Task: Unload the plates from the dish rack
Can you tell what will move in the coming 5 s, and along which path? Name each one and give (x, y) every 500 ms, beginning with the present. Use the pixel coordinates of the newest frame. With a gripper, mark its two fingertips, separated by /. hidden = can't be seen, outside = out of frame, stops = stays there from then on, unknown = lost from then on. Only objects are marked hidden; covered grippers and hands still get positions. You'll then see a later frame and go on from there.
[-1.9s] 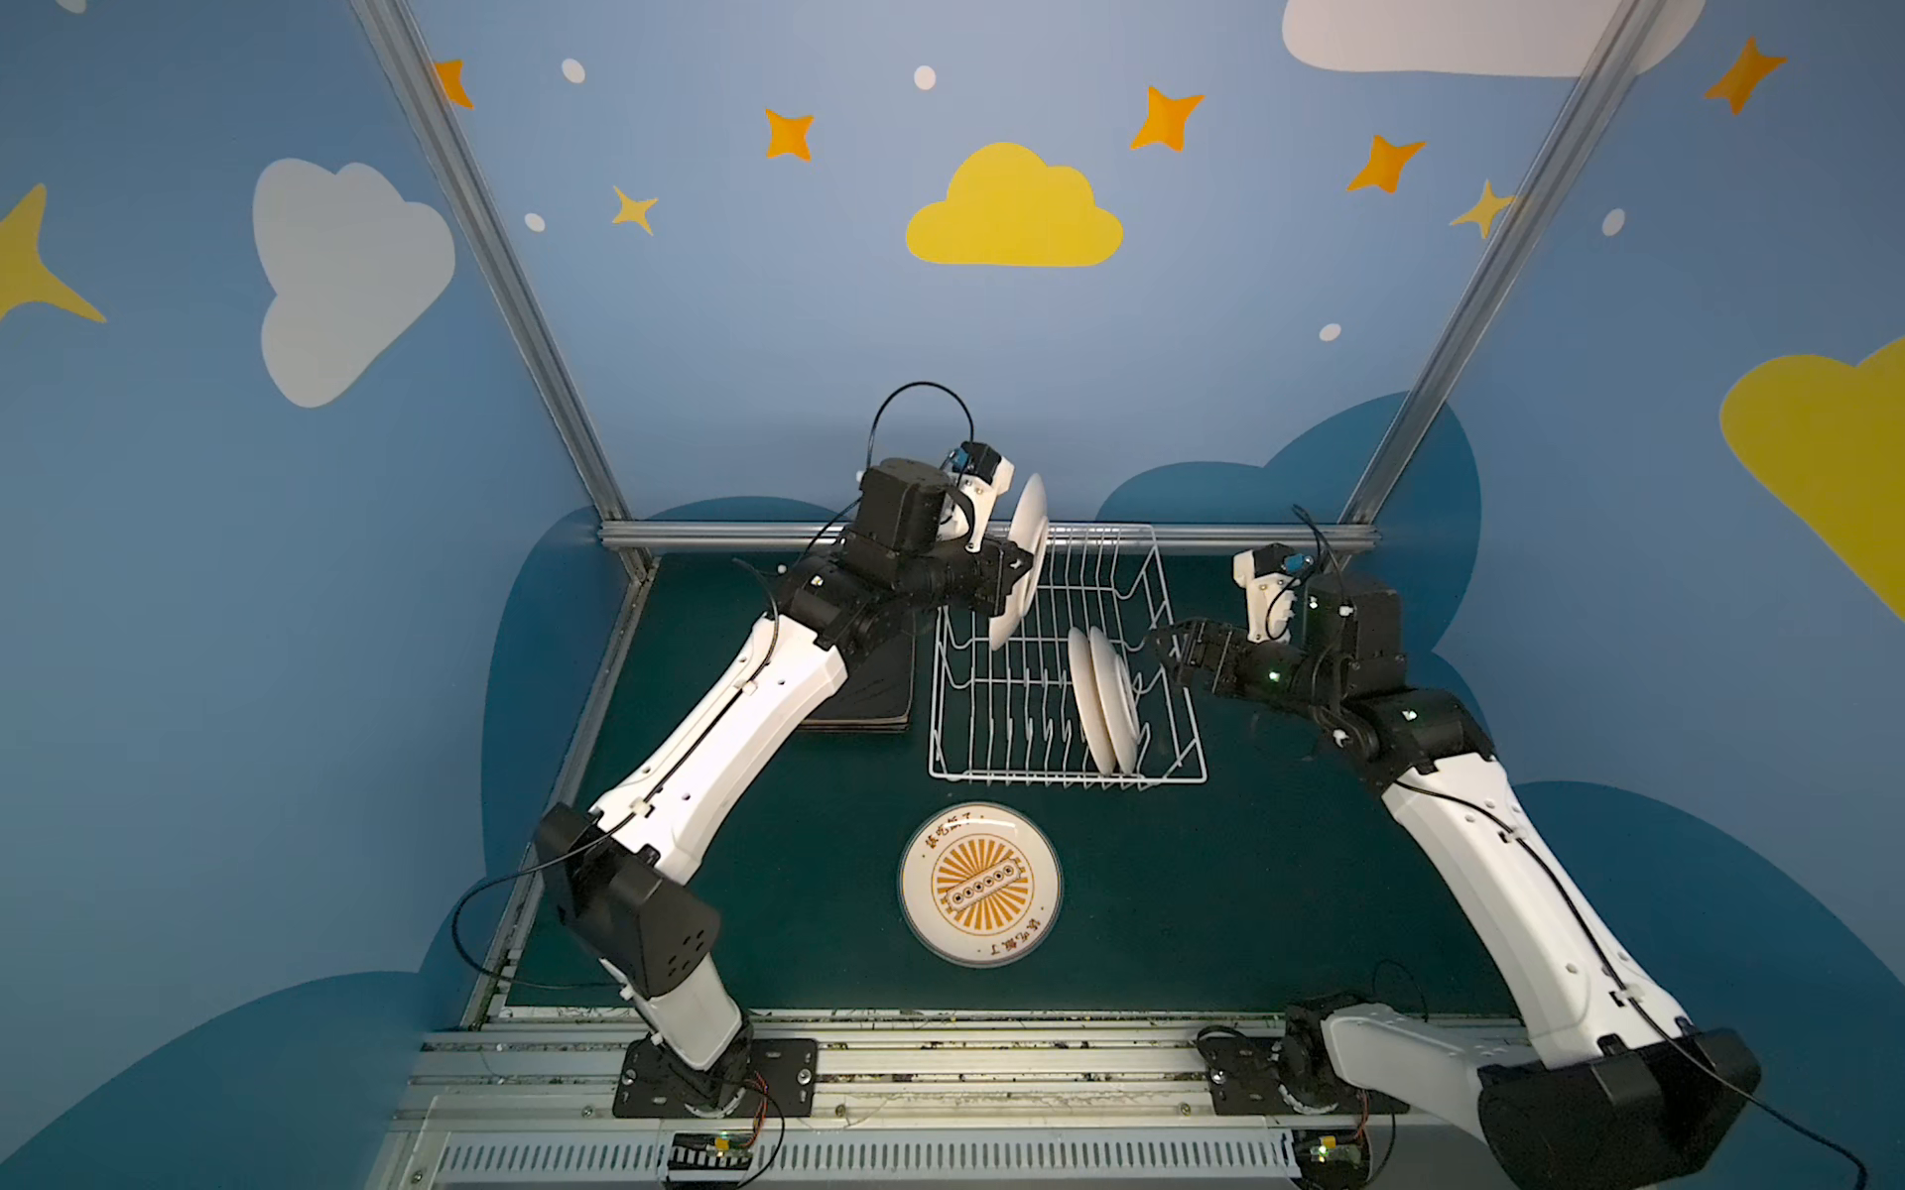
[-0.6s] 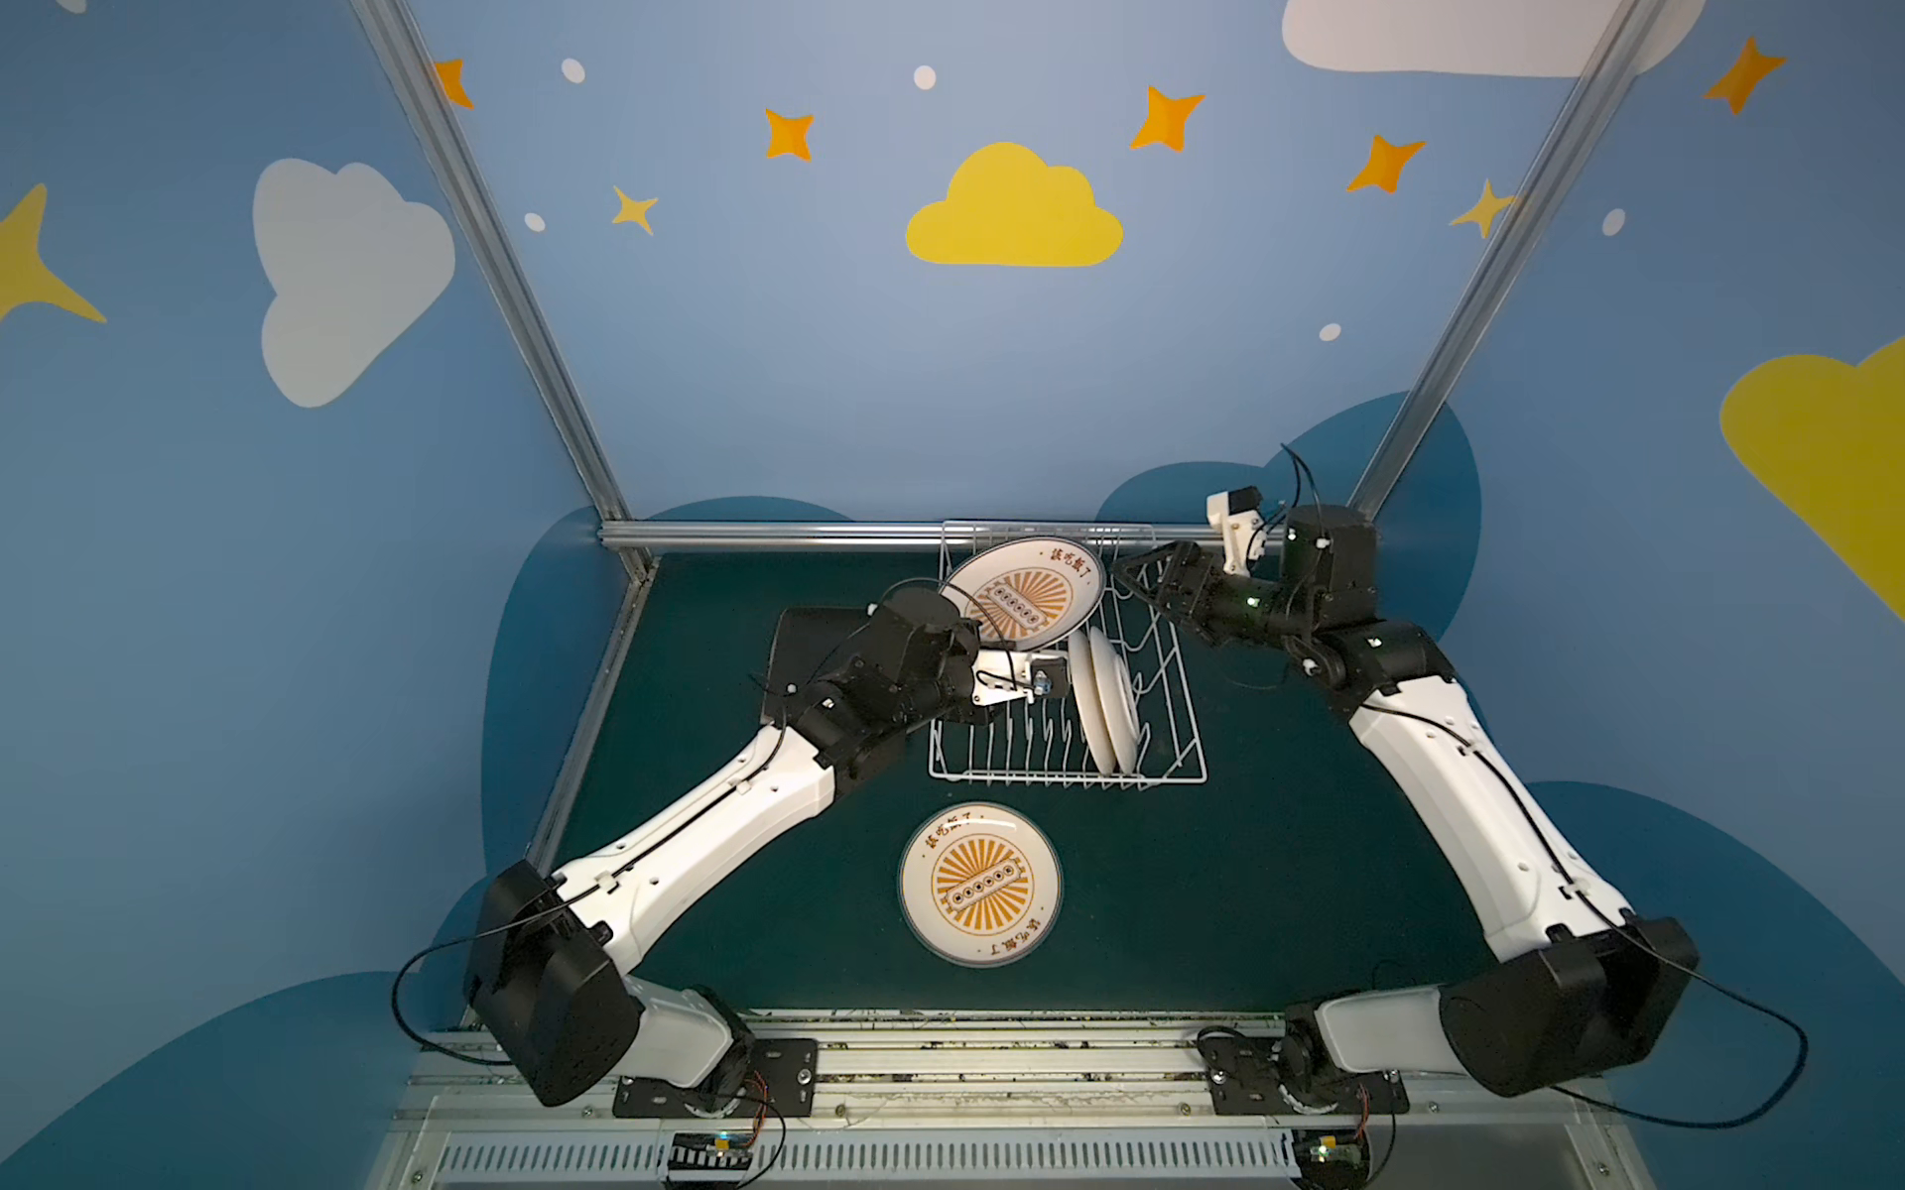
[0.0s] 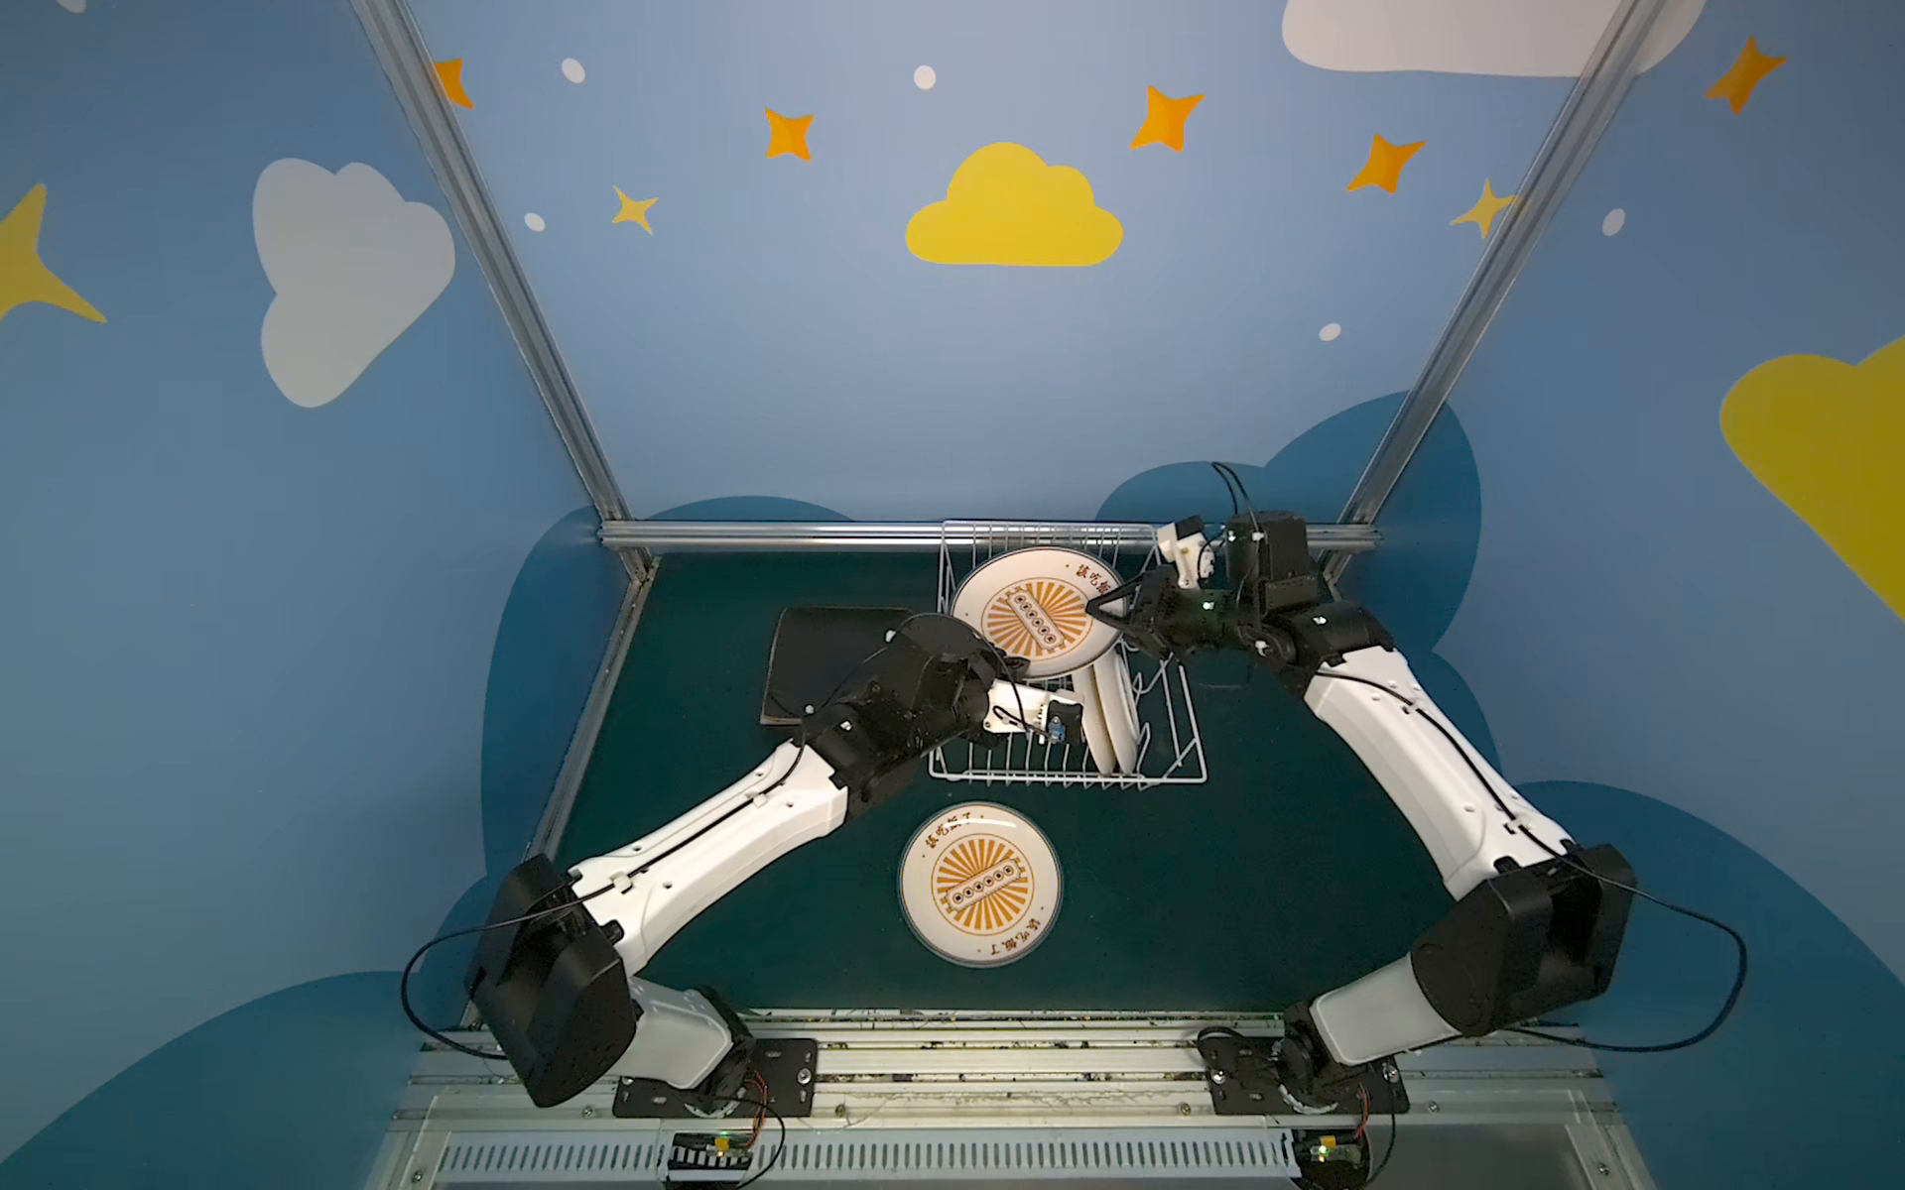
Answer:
white plate with orange sunburst: (1036, 610) (1036, 607) (1038, 599) (1066, 578) (1071, 585) (1067, 603) (1063, 616) (1060, 621) (1060, 625) (1031, 676) (1002, 727)
robot's left gripper: (1032, 665)/(1031, 667) (1033, 662)/(1033, 664) (1032, 613)/(1033, 680) (934, 576)/(983, 652) (905, 553)/(954, 586) (975, 601)/(1009, 615) (1006, 604)/(1025, 612) (1016, 612)/(1026, 615) (1020, 623)/(1022, 623) (1011, 625)/(1013, 625) (974, 655)/(977, 655)
robot's right gripper: (1089, 607)/(1100, 618) (1087, 614)/(1090, 617) (1087, 610)/(1088, 612) (1122, 588)/(1124, 590) (1127, 591)/(1129, 592) (1121, 605)/(1123, 606) (1118, 613)/(1119, 614) (1112, 620)/(1113, 620) (1111, 622)/(1113, 623) (1105, 624)/(1122, 629) (1117, 650)/(1155, 637)

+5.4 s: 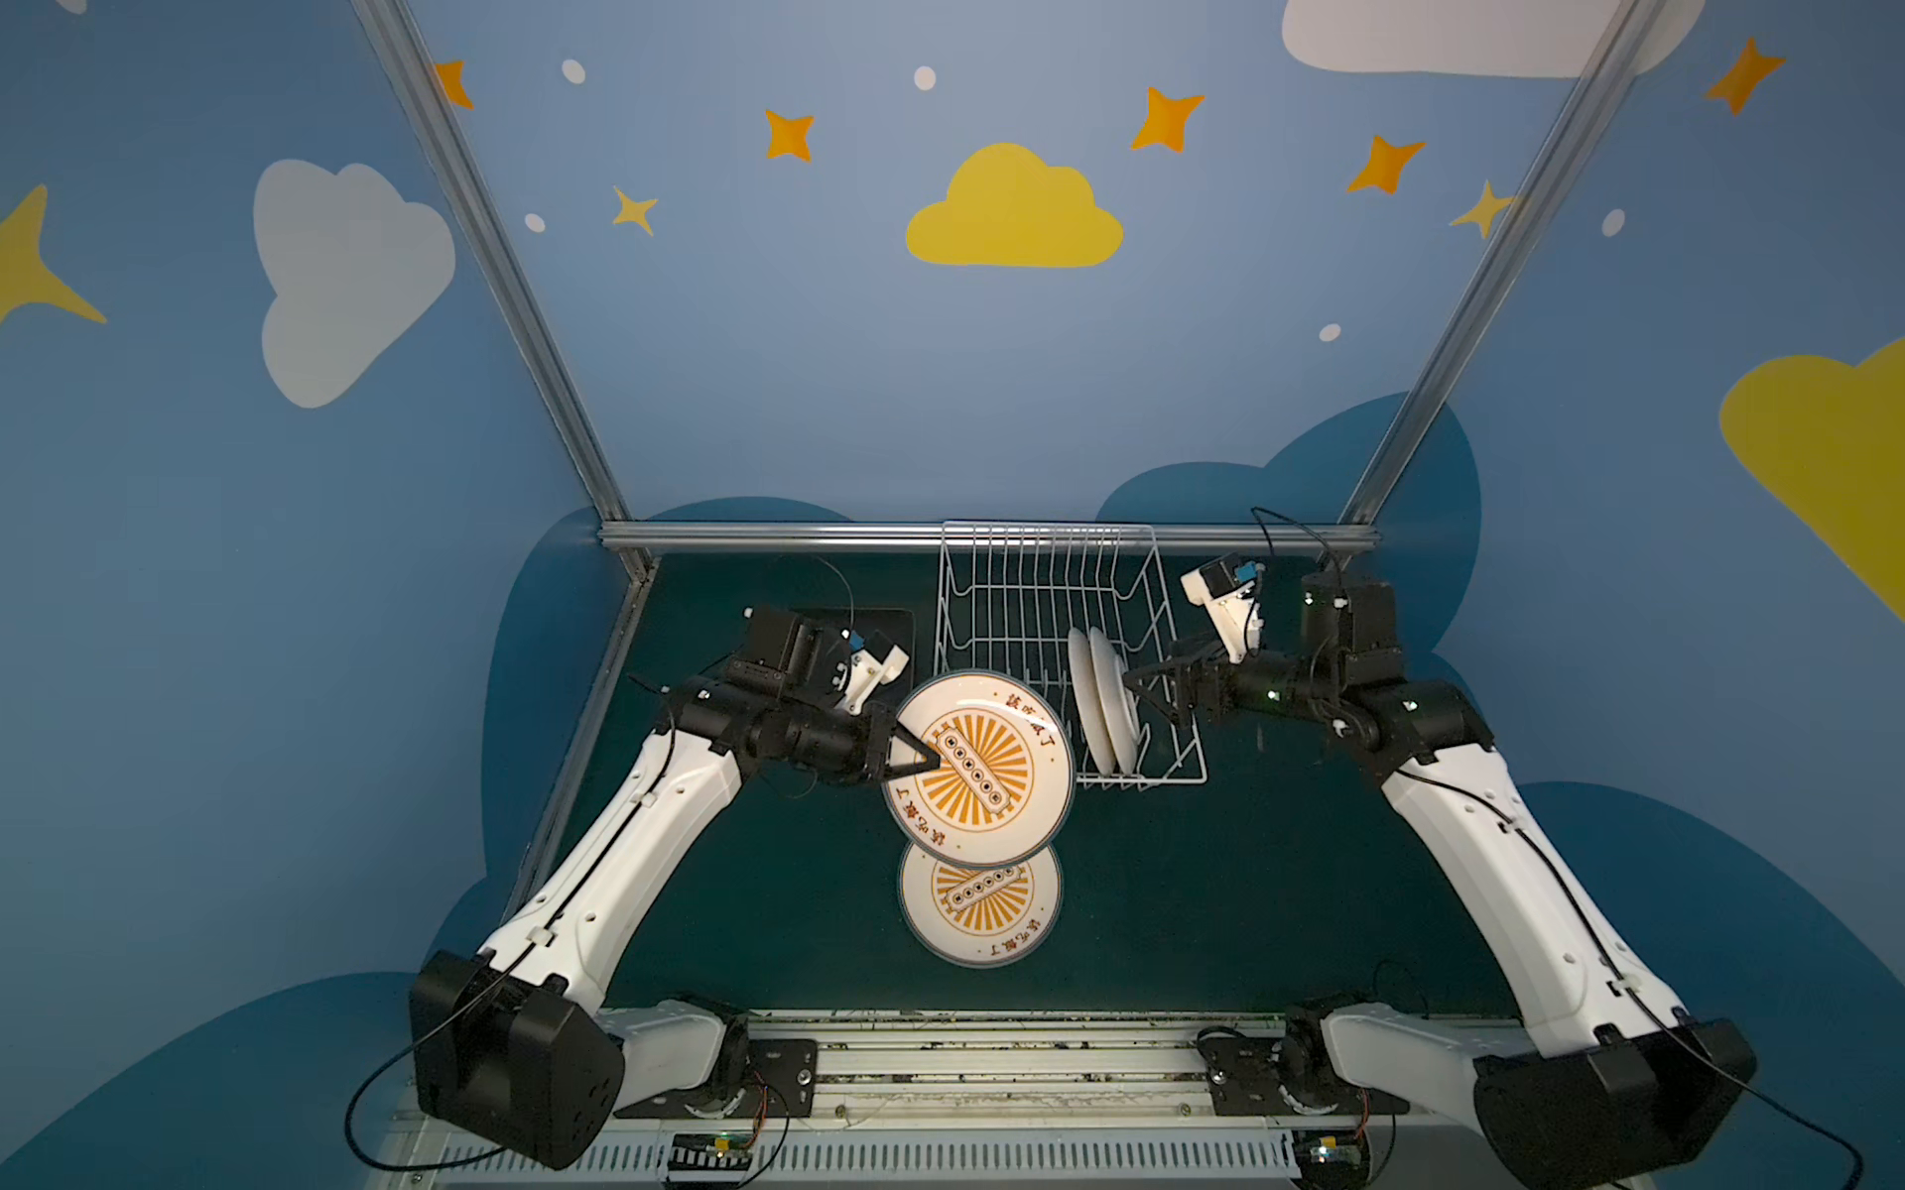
white plate with orange sunburst: (979, 768) (967, 849) (969, 875) stops
robot's left gripper: (937, 761)/(939, 760) (925, 859)/(928, 858) (935, 876)/(938, 874) (935, 885)/(940, 883) (932, 876)/(948, 871) (919, 869)/(961, 856) (907, 858)/(963, 844) (905, 852)/(963, 840) (895, 827)/(957, 820) (912, 710)/(975, 706) (971, 661)/(1025, 651)
robot's right gripper: (1127, 677)/(1168, 650) (1116, 722)/(1150, 680) (1103, 754)/(1130, 702) (1096, 764)/(1122, 712) (1093, 766)/(1119, 714) (1092, 766)/(1119, 715) (1093, 765)/(1121, 714) (1093, 764)/(1122, 713) (1100, 761)/(1134, 709) (1120, 718)/(1171, 670) (1155, 680)/(1215, 660)

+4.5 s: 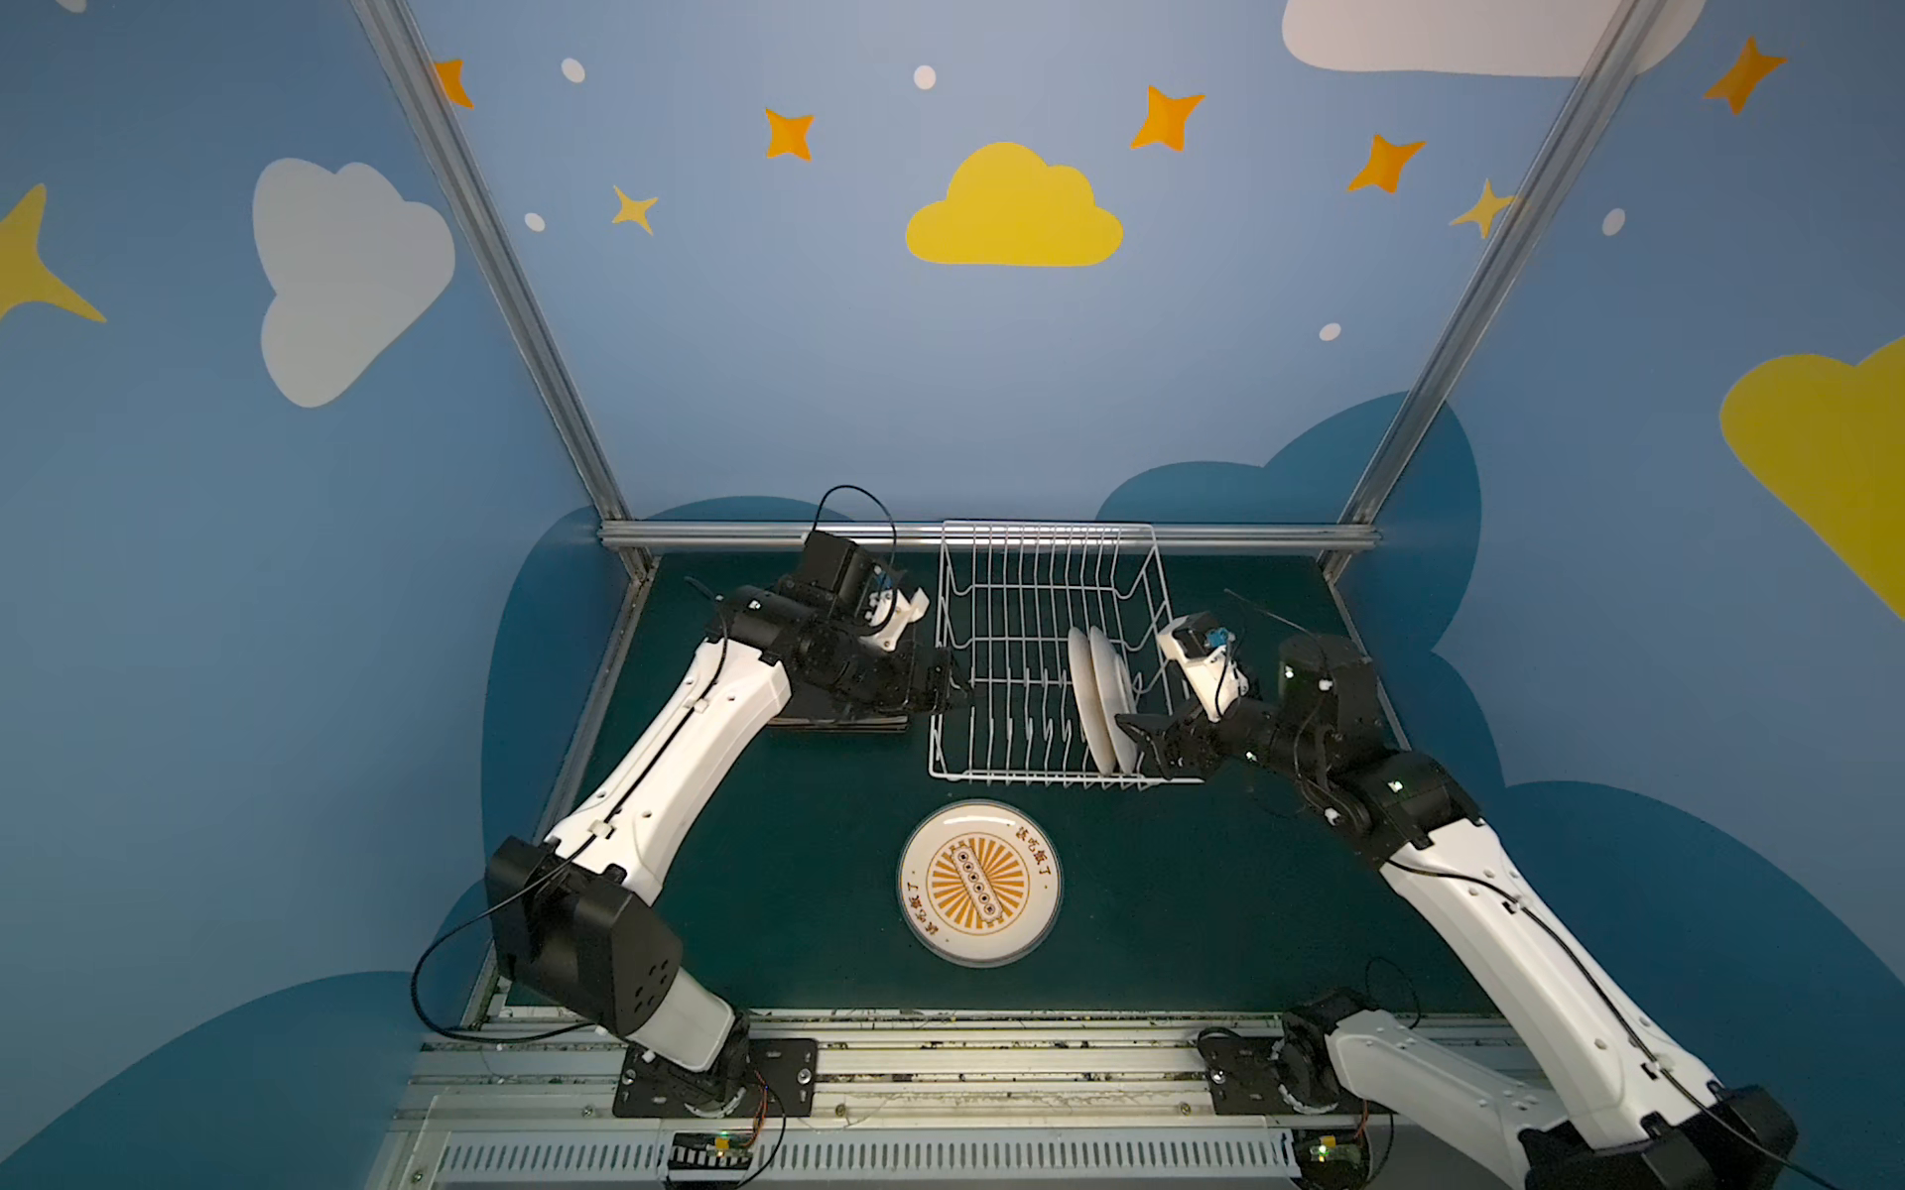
white plate with orange sunburst: (1092, 699) (1092, 699) (1092, 699) (1092, 699) (1093, 698) (1095, 697) (1095, 685) (1091, 672) (1060, 657) (1042, 613) (1046, 611)
robot's left gripper: (912, 710)/(974, 706) (971, 661)/(1024, 651) (1036, 644)/(1076, 637) (1068, 677)/(1095, 673) (1085, 687)/(1096, 685) (1101, 685)/(1102, 685) (1101, 664)/(1103, 664) (1097, 656)/(1099, 655) (1063, 638)/(1064, 637) (1045, 615)/(1047, 614) (1028, 604)/(1029, 605)
robot's right gripper: (1120, 718)/(1171, 671) (1155, 680)/(1215, 660) (1151, 682)/(1206, 671) (1162, 679)/(1218, 670) (1164, 677)/(1221, 668) (1167, 674)/(1224, 665) (1168, 671)/(1225, 663) (1169, 669)/(1226, 663) (1168, 666)/(1225, 661) (1165, 663)/(1220, 660) (1156, 642)/(1204, 650)

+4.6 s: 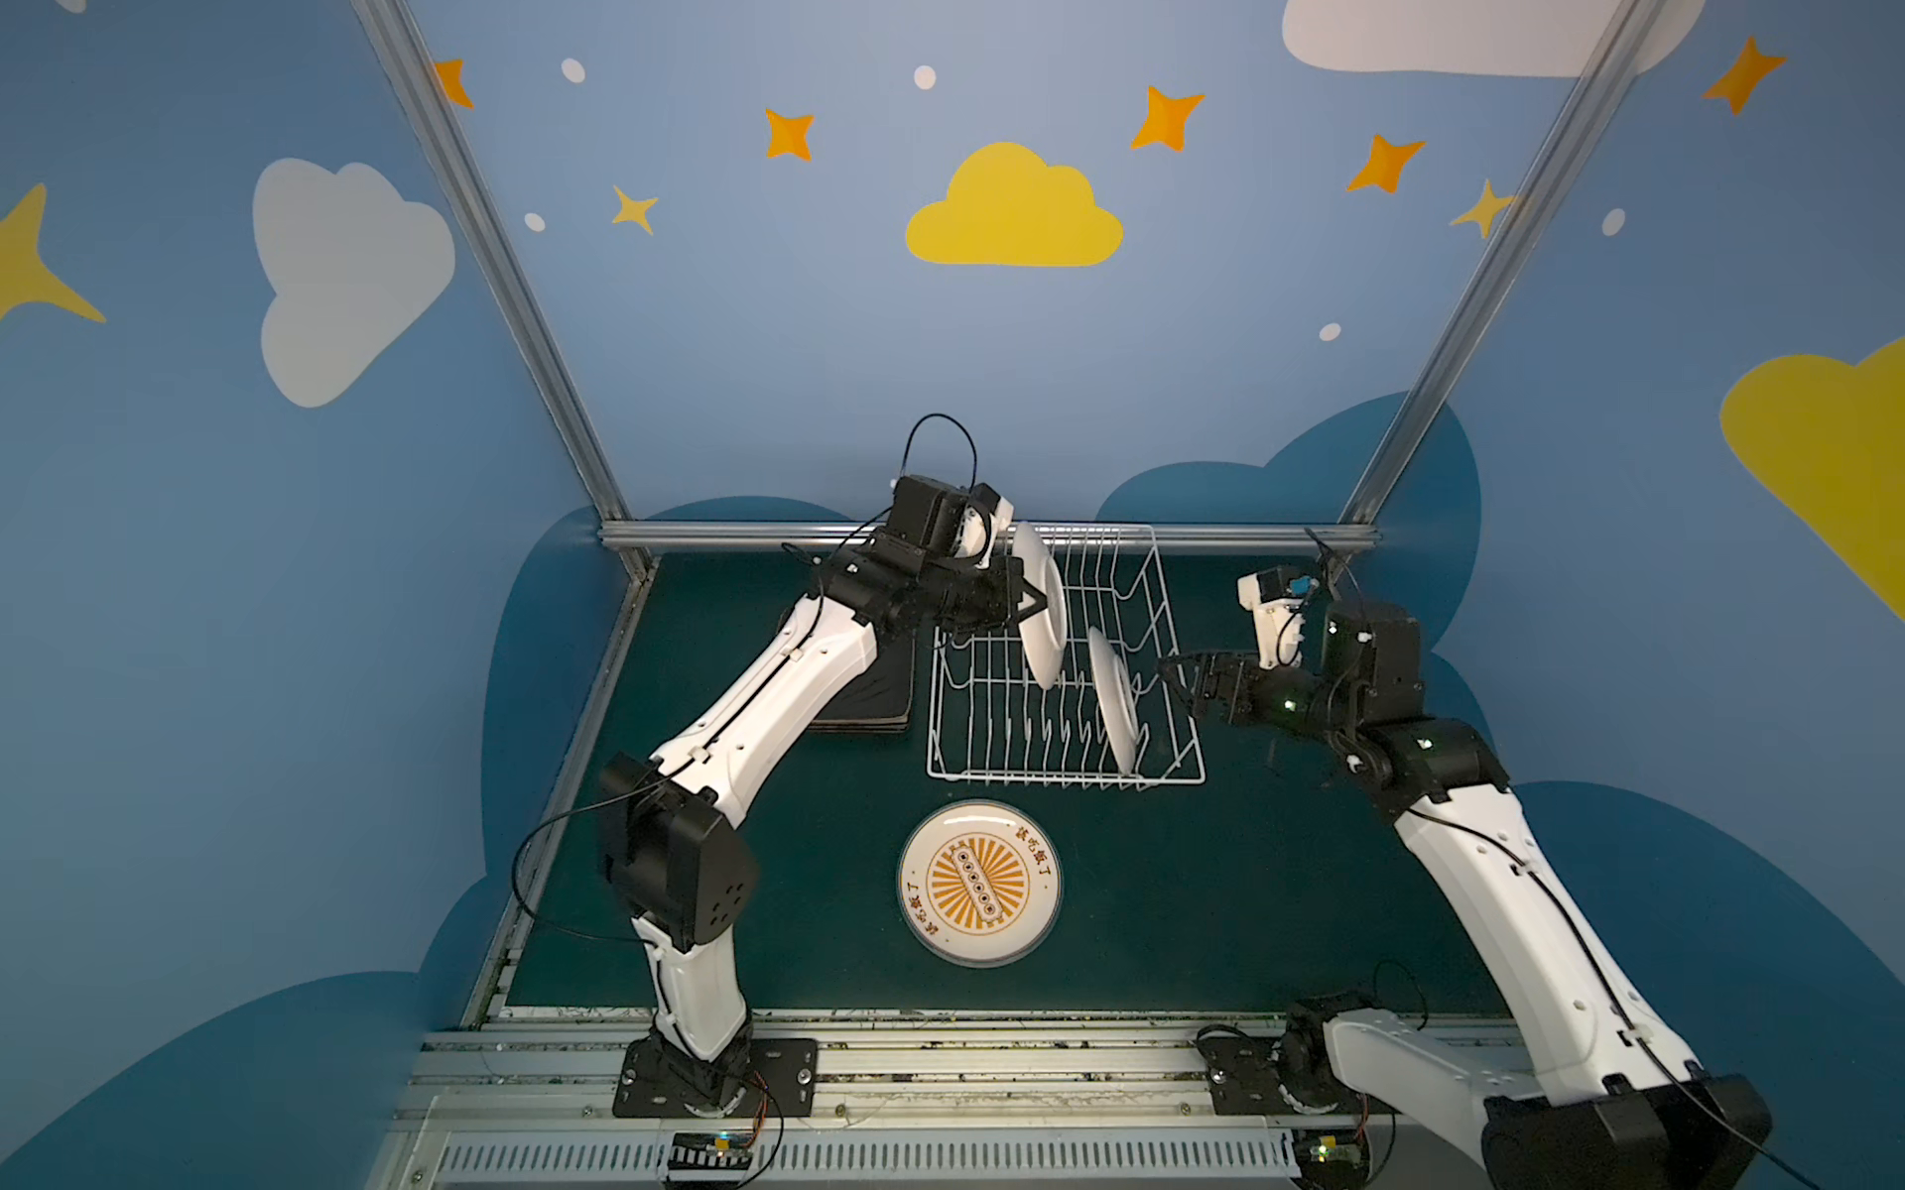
white plate with orange sunburst: (1039, 604) (1048, 613) (1057, 622) (1066, 631) (1072, 622) (1066, 619) (1107, 598) (1102, 597) (1094, 606) (1088, 615) (1061, 630)
robot's left gripper: (1045, 605)/(1046, 605) (1027, 612)/(1028, 613) (1033, 667)/(1034, 669) (1044, 679)/(1044, 682) (1046, 669)/(1046, 671) (1048, 632)/(1046, 703) (928, 568)/(988, 634) (959, 580)/(998, 601) (1024, 619)/(1048, 627) (1035, 625)/(1038, 626) (1015, 645)/(1017, 645)
robot's right gripper: (1162, 664)/(1216, 662) (1153, 632)/(1201, 643) (1136, 613)/(1173, 637) (1116, 617)/(1144, 638) (1117, 626)/(1127, 635) (1122, 629)/(1123, 630) (1162, 615)/(1163, 616) (1158, 612)/(1159, 613) (1150, 612)/(1150, 613) (1143, 619)/(1144, 619) (1137, 624)/(1165, 629)

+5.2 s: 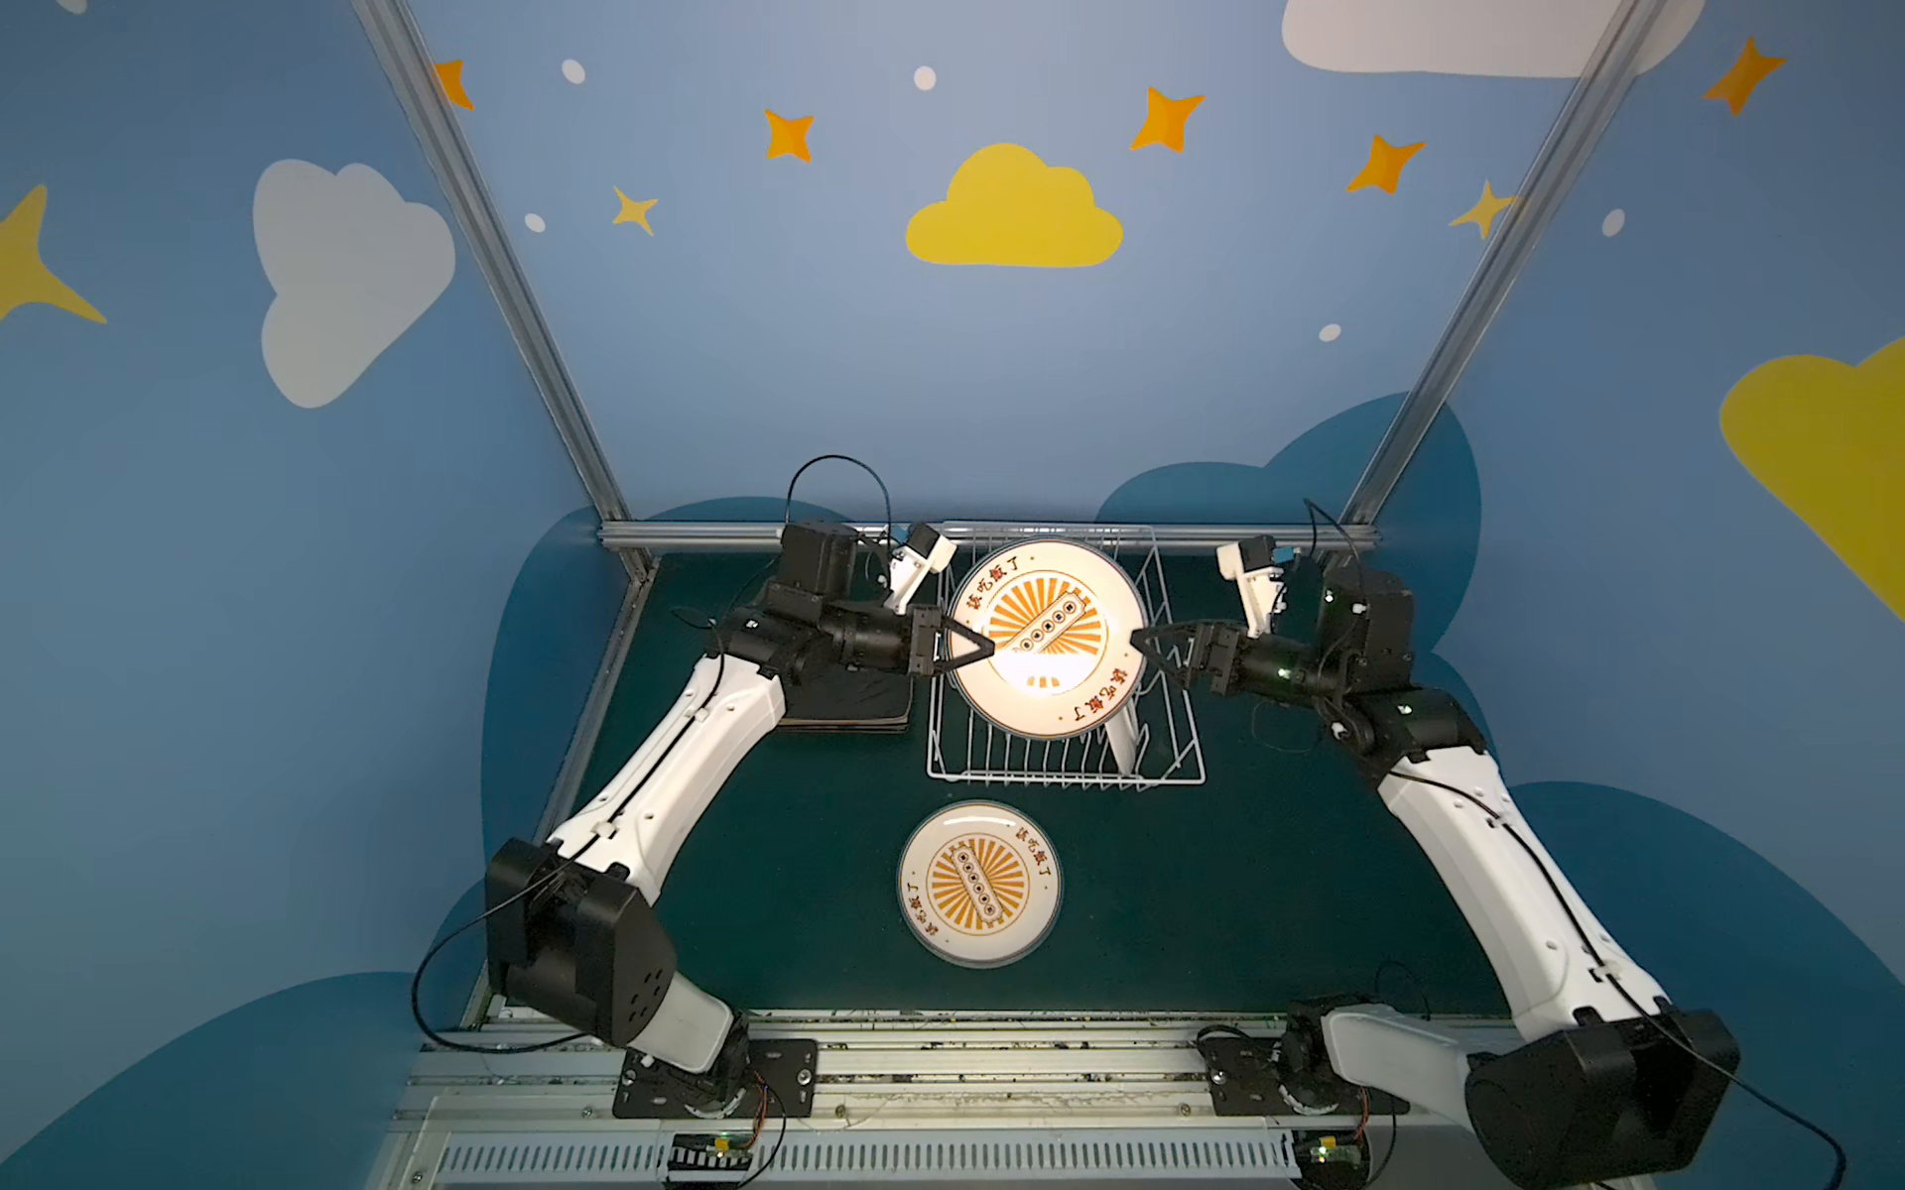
white plate with orange sunburst: (1045, 637) (1008, 742) (980, 834) (986, 869) (993, 871) (988, 879) (983, 873) stops
robot's left gripper: (993, 648)/(994, 649) (950, 763)/(952, 763) (931, 836)/(932, 836) (940, 864)/(942, 864) (949, 860)/(952, 860) (942, 871)/(944, 871) (941, 862)/(943, 862) (917, 872)/(920, 872) (914, 889)/(920, 887) (903, 888)/(941, 873) (886, 876)/(946, 856)
robot's right gripper: (1138, 633)/(1172, 632) (1135, 693)/(1174, 658) (1118, 742)/(1149, 688) stops

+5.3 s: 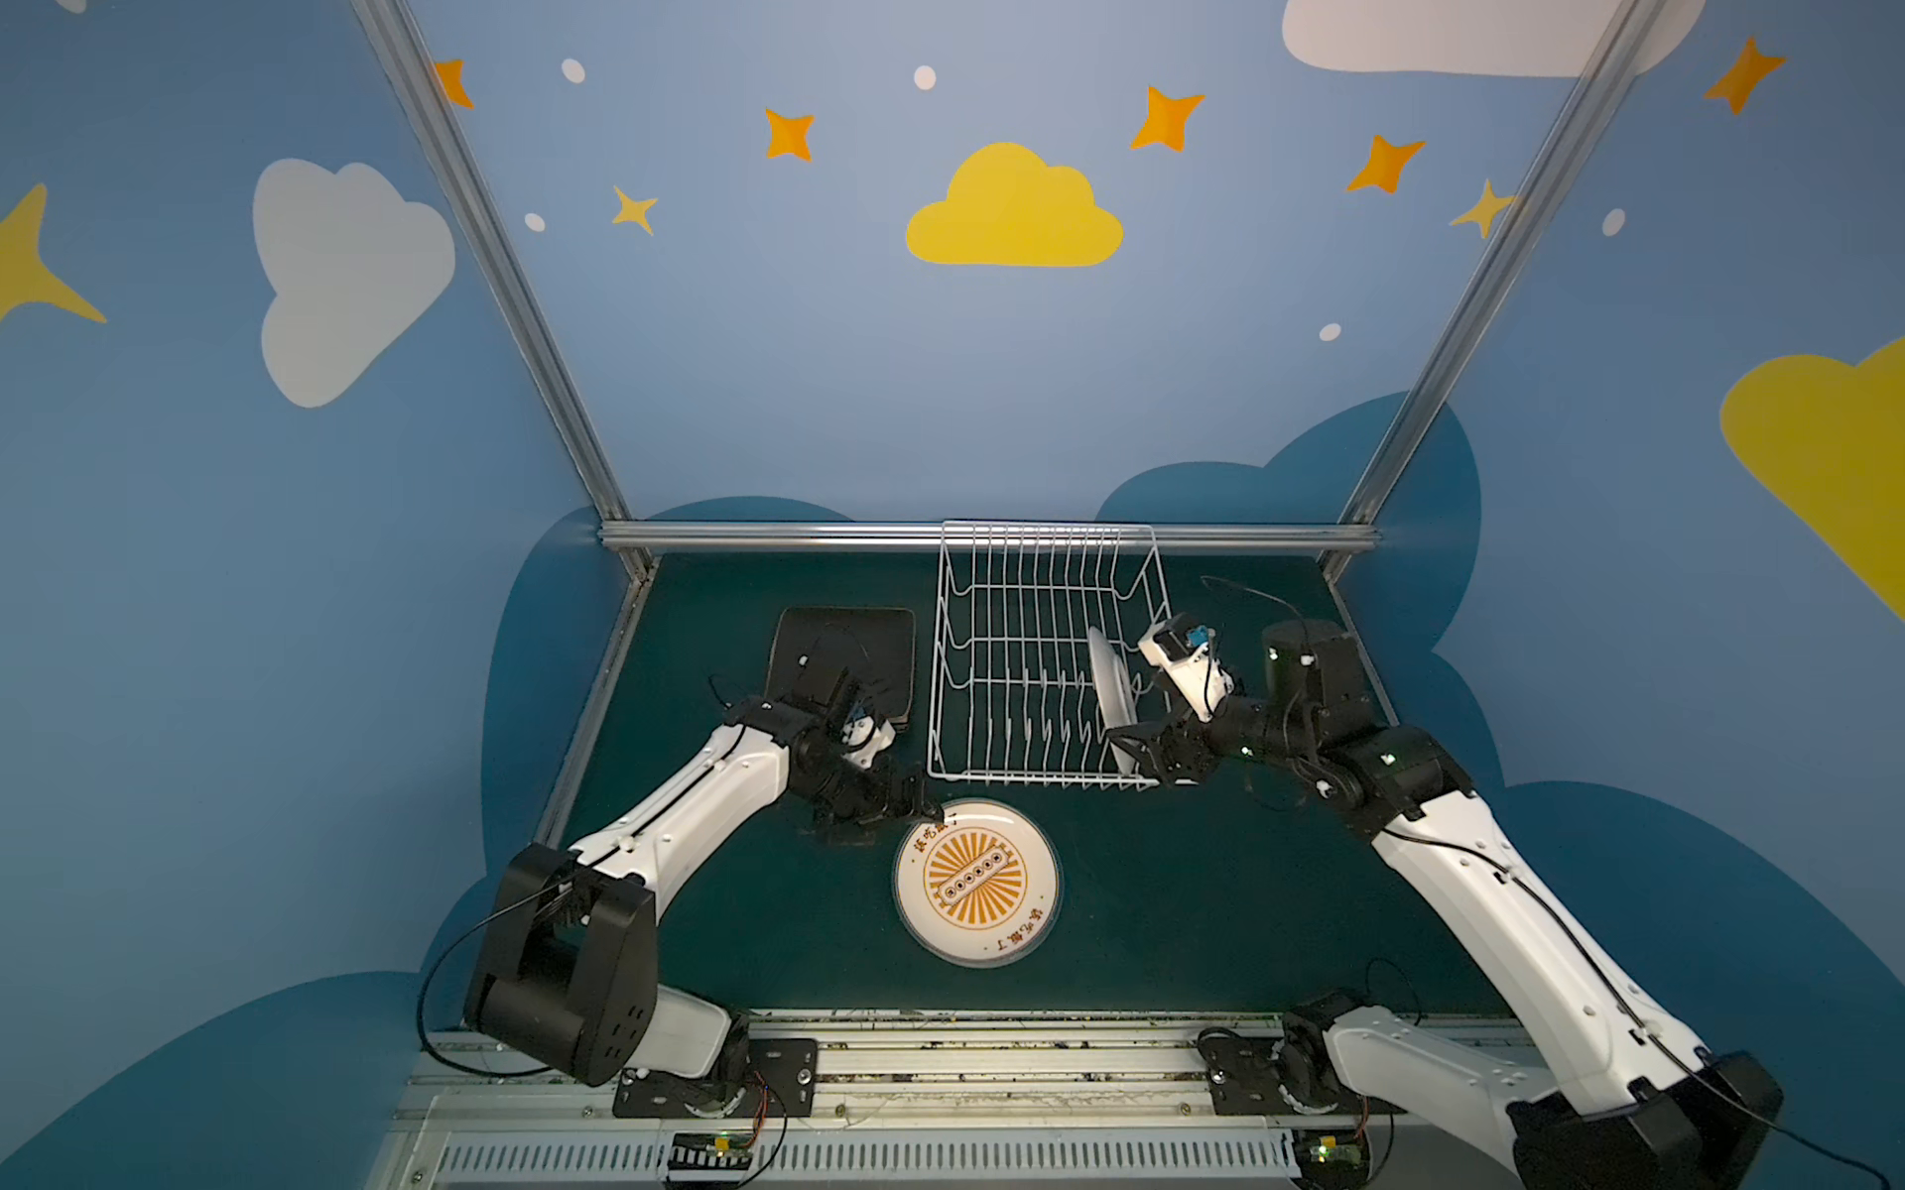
white plate with orange sunburst: (1113, 699) (1113, 699) (1113, 699) (1113, 699) (1113, 699) (1116, 699) (1119, 698) (1116, 693) (1100, 640) (1069, 616) (1048, 613)
robot's left gripper: (882, 840)/(944, 823) (903, 720)/(967, 716) (997, 679)/(1056, 675) (1063, 685)/(1113, 680) (1093, 688)/(1121, 684) (1102, 686)/(1117, 683) (1123, 685)/(1124, 684) (1121, 675)/(1122, 675) (1117, 637)/(1119, 637) (1067, 617)/(1068, 617) (1031, 669)/(1031, 671)
robot's right gripper: (1111, 733)/(1152, 684) (1139, 686)/(1198, 653) (1182, 660)/(1247, 649) (1212, 671)/(1277, 674) (1217, 672)/(1283, 676) (1218, 671)/(1284, 676) (1219, 673)/(1285, 678) (1220, 672)/(1286, 678) (1222, 665)/(1287, 672) (1203, 627)/(1256, 642) (1180, 604)/(1220, 634)

